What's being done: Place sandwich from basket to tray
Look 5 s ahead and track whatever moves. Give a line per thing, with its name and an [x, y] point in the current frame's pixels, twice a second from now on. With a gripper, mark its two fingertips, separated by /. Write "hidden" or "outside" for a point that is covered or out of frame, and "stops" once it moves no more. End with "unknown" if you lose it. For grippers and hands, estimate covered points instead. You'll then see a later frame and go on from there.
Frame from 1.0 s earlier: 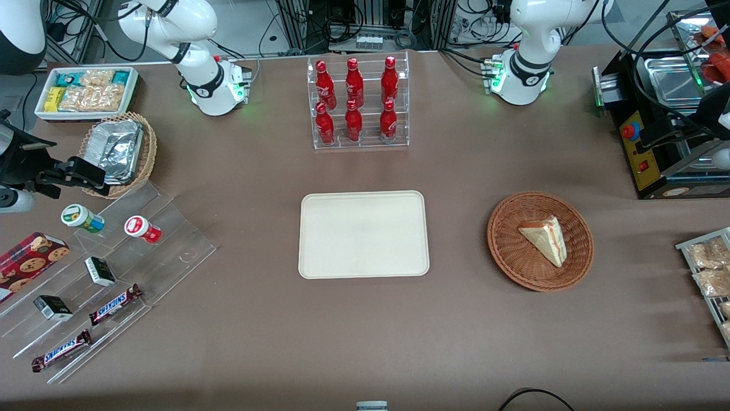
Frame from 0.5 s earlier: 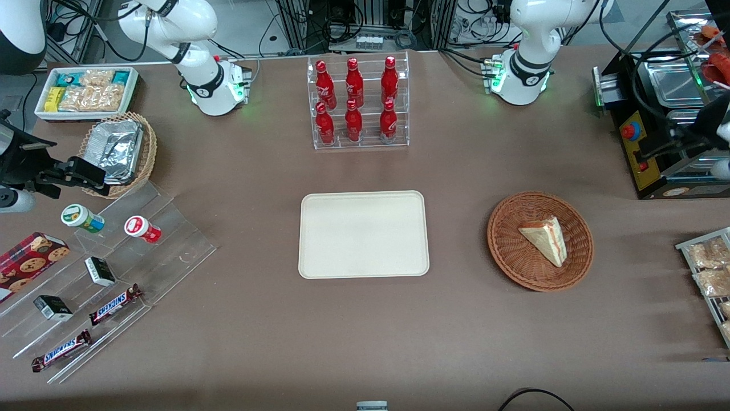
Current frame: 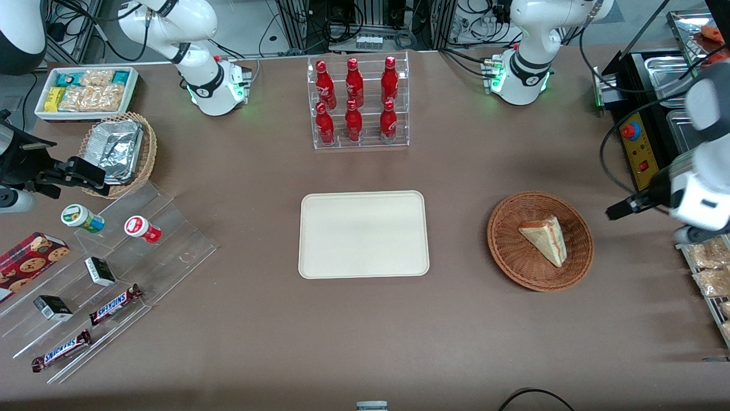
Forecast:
triangular sandwich: [546, 240] [546, 240] [546, 240] [546, 240] [546, 240] [544, 237] [518, 233] [441, 241] [386, 244] [360, 243] [356, 242]
gripper: [609, 216]/[645, 200] [574, 231]/[596, 208] [553, 231]/[573, 209] [548, 237]/[567, 216] [539, 240]/[556, 221] [544, 234]/[550, 227] [520, 217]/[525, 214] [432, 221]/[438, 219] [376, 229]/[381, 227] [355, 229]/[361, 229] [348, 232]/[366, 230]

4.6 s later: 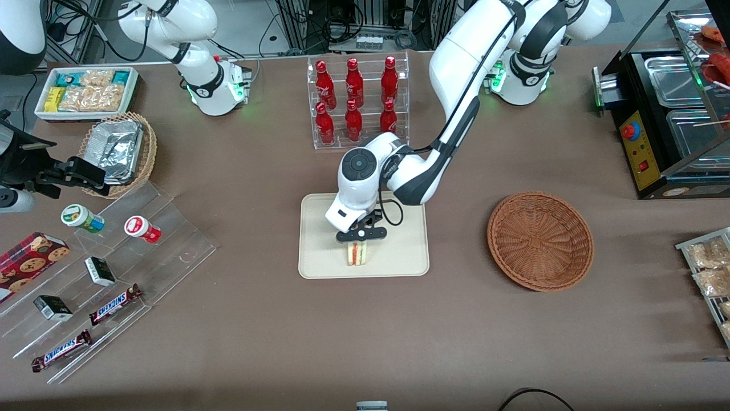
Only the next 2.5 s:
gripper: [355, 229]/[360, 229] [343, 232]/[368, 230] [382, 227]/[418, 216] [454, 213]/[492, 194] [526, 194]/[567, 179] [586, 177]/[632, 170]

